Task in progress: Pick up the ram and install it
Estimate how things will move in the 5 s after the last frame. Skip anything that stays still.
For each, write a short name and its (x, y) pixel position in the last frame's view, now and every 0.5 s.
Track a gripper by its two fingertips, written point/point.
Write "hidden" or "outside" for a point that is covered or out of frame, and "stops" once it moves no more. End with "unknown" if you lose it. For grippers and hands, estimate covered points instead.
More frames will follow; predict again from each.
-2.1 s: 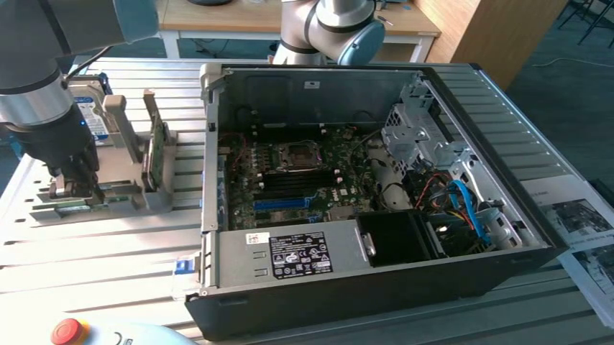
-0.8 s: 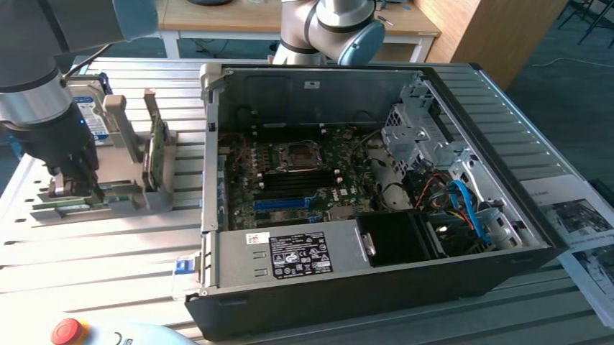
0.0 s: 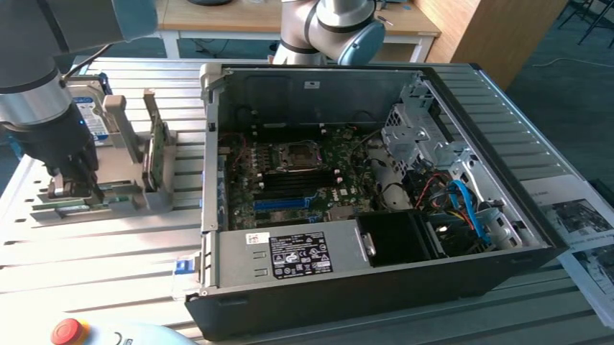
green RAM stick: (82, 204) (81, 203) (80, 202) (79, 201) (78, 200) (77, 198) (75, 196) (73, 194) (70, 191) (68, 188) (64, 183)
gripper: (96, 202)/(96, 202) (96, 201)/(95, 202) (95, 200)/(95, 201) (94, 199)/(94, 199) (93, 197)/(93, 198) (92, 195)/(92, 196) (90, 193)/(90, 194) (88, 190)/(88, 191) (86, 186)/(86, 187) (84, 183)/(84, 184) (81, 179)/(81, 180)

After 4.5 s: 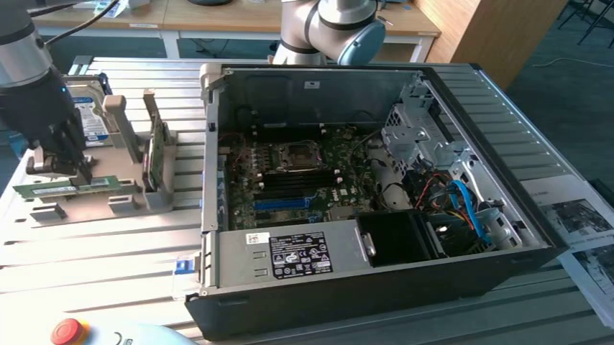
green RAM stick: (68, 188) (64, 183) (60, 179) (57, 174) (53, 171) (50, 167) (46, 162) (42, 156) (38, 150) (33, 145) (29, 139)
gripper: (84, 183)/(84, 184) (81, 179)/(81, 180) (79, 175)/(79, 176) (76, 171)/(76, 172) (74, 167)/(74, 168) (71, 163)/(71, 164) (68, 158)/(67, 159) (65, 153)/(64, 154) (61, 147)/(61, 148) (57, 141)/(57, 142) (53, 136)/(53, 137)

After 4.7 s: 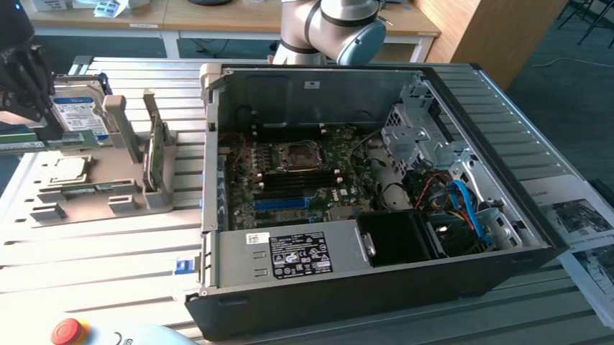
green RAM stick: (32, 143) (28, 137) (24, 131) (20, 125) (20, 123) (21, 122) (21, 121) (21, 120) (24, 120) (26, 121) (29, 121)
gripper: (56, 139)/(55, 140) (52, 134)/(52, 135) (48, 128)/(48, 129) (44, 122)/(44, 123) (42, 117)/(41, 118) (42, 117)/(41, 118) (42, 117)/(42, 118) (43, 117)/(43, 118) stops

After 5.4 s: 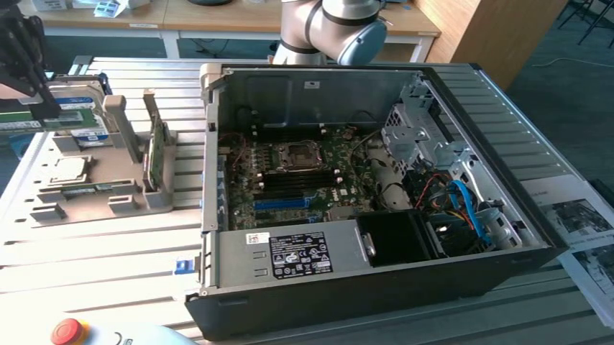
green RAM stick: (31, 122) (39, 123) (47, 124) (55, 125) (67, 125) (80, 126) (94, 126) (108, 126) (122, 126) (129, 126) (137, 126)
gripper: (53, 119)/(52, 120) (60, 119)/(59, 120) (68, 120)/(67, 121) (77, 121)/(76, 122) (88, 122)/(88, 123) (101, 122)/(101, 123) (114, 122)/(114, 123) (128, 123)/(128, 124) (141, 123)/(141, 124) (155, 123)/(155, 124) (164, 123)/(164, 124)

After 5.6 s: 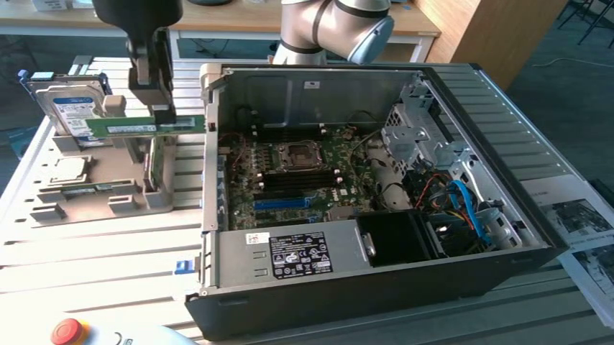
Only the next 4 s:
green RAM stick: (146, 127) (148, 126) (153, 126) (162, 126) (173, 126) (185, 126) (197, 127) (209, 127) (218, 127)
gripper: (165, 123)/(165, 124) (165, 122)/(165, 123) (170, 122)/(170, 123) (180, 122)/(180, 123) (190, 122)/(190, 123) (202, 122)/(202, 123) (213, 123)/(213, 123) (225, 123)/(225, 124) (237, 123)/(237, 124)

